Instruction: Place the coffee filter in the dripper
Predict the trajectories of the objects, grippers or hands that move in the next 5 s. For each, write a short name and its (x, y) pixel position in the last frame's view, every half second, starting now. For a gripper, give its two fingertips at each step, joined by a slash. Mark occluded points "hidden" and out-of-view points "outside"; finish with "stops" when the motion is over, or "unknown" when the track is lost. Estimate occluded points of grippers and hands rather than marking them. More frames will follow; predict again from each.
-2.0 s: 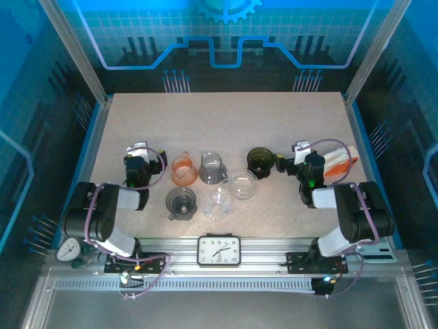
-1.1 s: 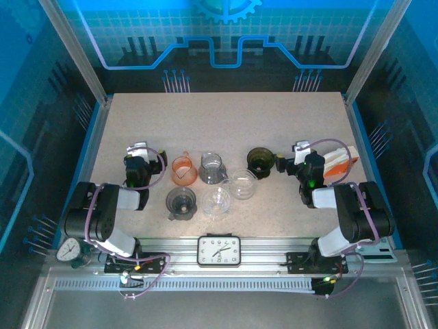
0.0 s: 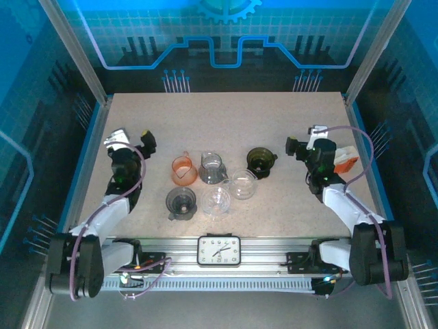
smoky grey dripper: (181, 204) (181, 204) (181, 204) (181, 204) (181, 204) (178, 201) (167, 196) (161, 193) stops
clear dripper: (216, 203) (216, 203) (216, 203) (216, 203) (216, 202) (213, 197) (202, 189) (194, 184) stops
robot's left gripper: (121, 142)/(144, 133) (133, 148)/(144, 132) (162, 167)/(177, 157) (160, 179)/(178, 167) (158, 179)/(177, 167) (157, 177)/(176, 165) (155, 178)/(175, 166) (153, 175)/(172, 163) (153, 174)/(172, 162) (157, 175)/(176, 163) (157, 176)/(176, 164)
robot's right gripper: (293, 138)/(318, 140) (284, 141)/(302, 151) (223, 162)/(240, 156) (203, 205)/(215, 193) (199, 217)/(212, 205) (193, 205)/(207, 194) (182, 194)/(196, 183) (172, 185)/(186, 175) (188, 182)/(203, 172) (243, 168)/(254, 165) (245, 172)/(254, 170)

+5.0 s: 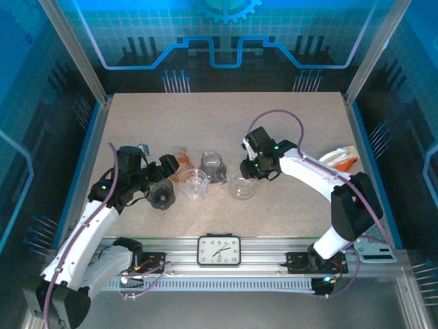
clear dripper: (194, 184) (194, 184) (194, 184) (194, 184) (194, 184) (194, 184) (194, 185) (194, 184) (195, 172) (200, 173) (210, 178)
clear glass server: (242, 185) (237, 188) (228, 202) (225, 204) (226, 204) (226, 204) (226, 204) (226, 204) (226, 204) (222, 202) (215, 199)
robot's left gripper: (157, 176)/(176, 164) (158, 176)/(176, 164) (158, 177)/(176, 164) (160, 177)/(177, 166) (181, 190)/(194, 187) (178, 192)/(191, 187) (182, 193)/(188, 190) (184, 188)/(185, 188) (182, 174)/(183, 174) (187, 176)/(188, 176) (197, 181)/(198, 181)
robot's right gripper: (245, 172)/(254, 170) (245, 182)/(249, 181) (238, 194)/(240, 193) (230, 199)/(240, 193) (239, 189)/(252, 183) (246, 188)/(259, 182) (254, 188)/(268, 184) (255, 189)/(269, 185) (253, 201)/(264, 199) (238, 210)/(246, 207) (233, 202)/(242, 198)

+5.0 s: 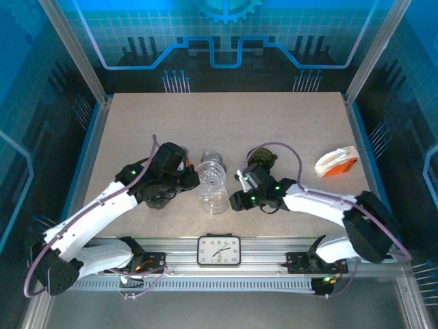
clear dripper: (210, 178) (215, 184) stops
robot's left gripper: (197, 181)/(198, 181) (203, 186)/(203, 186) (201, 187)/(202, 187) (197, 189)/(207, 186) (181, 172)/(202, 166) (169, 175)/(191, 170) (167, 180)/(189, 176) (167, 186)/(189, 182) stops
robot's right gripper: (232, 202)/(242, 199) (252, 195)/(264, 192) (253, 197)/(266, 194) (253, 198)/(269, 193) (267, 179)/(286, 177) (316, 157)/(331, 164) (342, 157)/(354, 168) (348, 156)/(354, 162) (347, 158)/(352, 162) (346, 159)/(351, 163) (348, 158)/(349, 159)

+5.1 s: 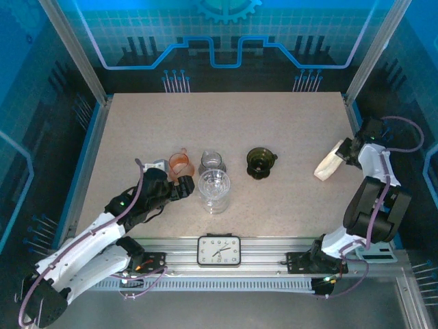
orange and white filter pack: (331, 160) (302, 151) (293, 151) (293, 151) (293, 151) (293, 151) (292, 151) (293, 151) (293, 151) (294, 150) hidden
white paper coffee filter: (331, 160) (302, 151) (292, 151) (292, 151) (292, 151) (292, 151) (291, 151) (287, 151) (282, 151) (277, 150) (250, 166)
robot's left gripper: (168, 186)/(190, 181) (168, 186)/(190, 181) (169, 187)/(190, 181) (170, 189)/(191, 183) (170, 190)/(191, 183) (170, 190)/(191, 183) (169, 190)/(191, 182) (170, 190)/(191, 183) (170, 188)/(191, 181) (169, 187)/(191, 179) (168, 196)/(190, 189)
robot's right gripper: (345, 156)/(346, 157) (312, 142)/(312, 142) (300, 141)/(302, 141) (299, 140)/(311, 139) (284, 140)/(294, 141) (287, 146)/(293, 147) (290, 144)/(290, 144) (291, 141)/(291, 141) (291, 138)/(292, 138) (283, 141)/(284, 141) (251, 165)/(252, 164)

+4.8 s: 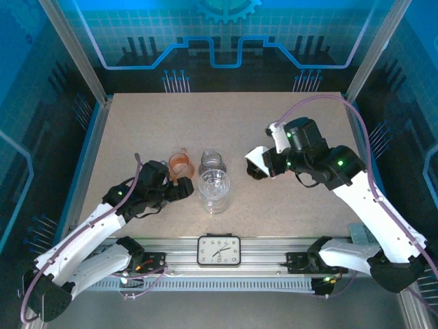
white paper coffee filter: (261, 160) (234, 175) (222, 181) (217, 184) stops
robot's left gripper: (168, 194)/(190, 187) (168, 192)/(190, 185) (170, 190)/(192, 183) (171, 191)/(193, 184) (172, 190)/(193, 183) (171, 190)/(192, 183) (185, 180)/(204, 174) (197, 184)/(206, 182) (201, 188)/(204, 187) stops
robot's right gripper: (265, 156)/(266, 156) (238, 170)/(239, 170) (219, 175)/(219, 175) (214, 183)/(215, 182) (211, 187)/(211, 187) (206, 191)/(215, 181) (223, 178)/(235, 167) (227, 175)/(240, 166) (223, 174)/(233, 167) (227, 172)/(227, 172) (228, 176)/(229, 176)

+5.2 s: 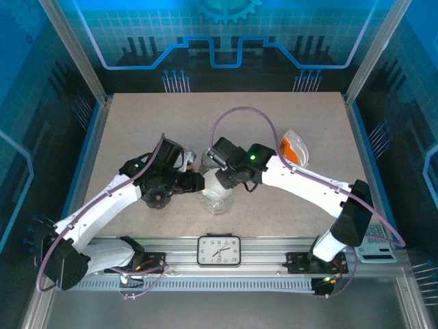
robot's right gripper: (225, 178)/(233, 172) (218, 184)/(232, 174) (217, 188)/(231, 178) (217, 191)/(231, 181) (217, 190)/(230, 181) (216, 190)/(230, 181) (216, 190)/(230, 181) (216, 190)/(230, 181) (217, 189)/(231, 180) (220, 174)/(237, 165) (226, 173)/(243, 163)

